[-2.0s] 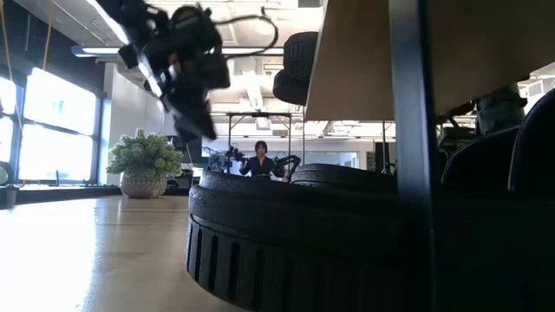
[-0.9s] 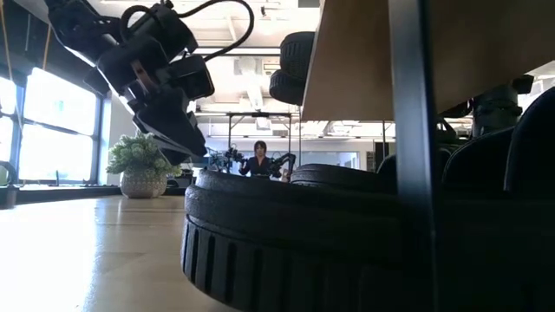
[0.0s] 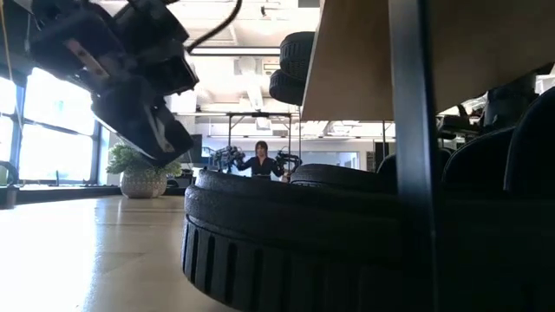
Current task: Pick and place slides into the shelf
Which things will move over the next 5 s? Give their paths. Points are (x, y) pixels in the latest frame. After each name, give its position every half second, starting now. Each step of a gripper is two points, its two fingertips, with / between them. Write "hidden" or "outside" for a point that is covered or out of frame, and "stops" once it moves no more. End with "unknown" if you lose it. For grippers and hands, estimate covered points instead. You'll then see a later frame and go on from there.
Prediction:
black slide sandal: (387, 227) (387, 227) (387, 227) (387, 227) (387, 227) (389, 228) (397, 234) stops
wooden shelf with black metal frame: (419, 97) (419, 97) (419, 97) (419, 97) (419, 97) (423, 97) (436, 99) stops
left gripper: (189, 146)/(160, 166) (189, 146)/(158, 167) (187, 144)/(155, 166) (181, 137)/(144, 163) (194, 138)/(148, 172) (242, 158)/(191, 193) (278, 181)/(245, 197) (283, 166)/(260, 172) (184, 24)/(176, 27) outside outside

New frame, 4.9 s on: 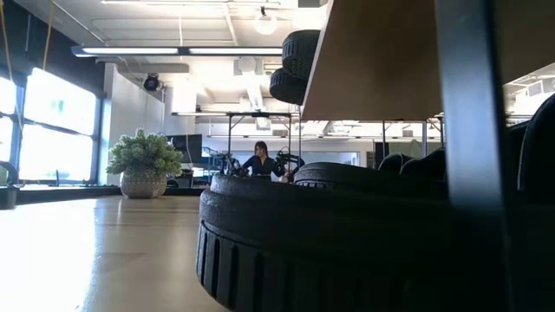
left gripper: outside outside outside outside outside (137, 0)/(115, 54) (141, 6)/(117, 79) (146, 39)/(112, 103) (151, 100)/(100, 140) stops

